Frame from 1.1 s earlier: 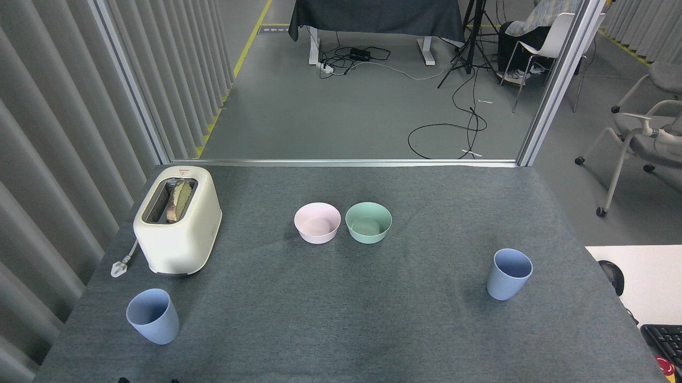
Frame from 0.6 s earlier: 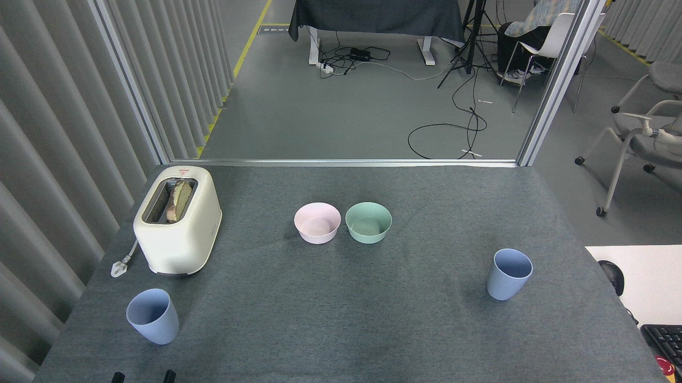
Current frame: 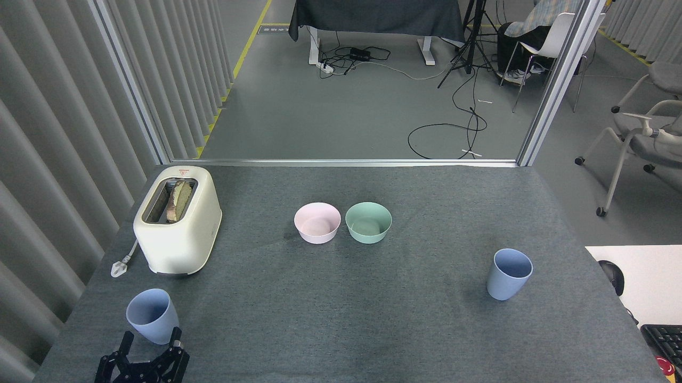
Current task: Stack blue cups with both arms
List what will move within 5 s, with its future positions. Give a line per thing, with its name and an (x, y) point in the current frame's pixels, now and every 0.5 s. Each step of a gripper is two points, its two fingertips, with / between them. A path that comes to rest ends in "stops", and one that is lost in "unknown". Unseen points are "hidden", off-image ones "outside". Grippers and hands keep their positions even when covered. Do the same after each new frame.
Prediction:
blue cup: (153, 316) (155, 314) (178, 312) (246, 327) (314, 353) (332, 365) (327, 362) stops
robot's left gripper: (138, 333)/(181, 331) (143, 316)/(184, 311) (172, 302)/(189, 302) (261, 318)/(279, 326) (325, 342)/(343, 358) (326, 352)/outside (315, 349)/(348, 382) (301, 357)/outside (251, 360)/outside (103, 332)/(148, 328) (98, 330)/(144, 325)
robot's right gripper: outside outside outside outside outside outside outside outside outside (568, 370)/(518, 361) (554, 313)/(510, 307)

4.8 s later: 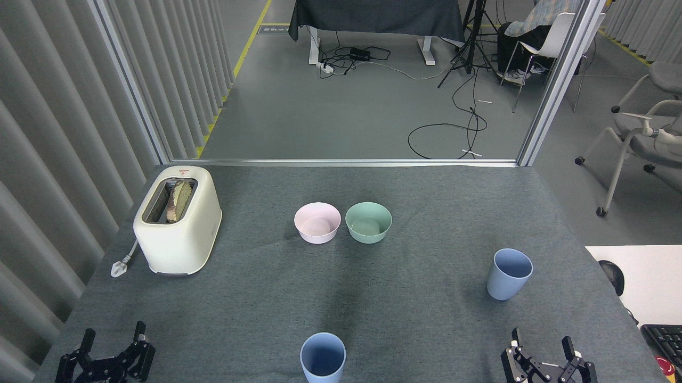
blue cup: (509, 273) (509, 273) (510, 273) (513, 271) (513, 271) (432, 270) (364, 310) (337, 330) (323, 344) (322, 347) (323, 350)
robot's left gripper: (100, 330)/(146, 324) (100, 342)/(146, 337) outside/(150, 381) outside outside outside outside outside outside outside (111, 381)/(158, 378)
robot's right gripper: (562, 334)/(515, 327) (539, 284)/(497, 279) (525, 269)/(485, 265) (533, 265)/(493, 260) (518, 261)/(501, 259) (431, 252)/(418, 260) (349, 309)/(337, 319) (333, 318)/(321, 328) (348, 314)/(306, 353) (390, 279)/(346, 306) (556, 379)/(503, 377)

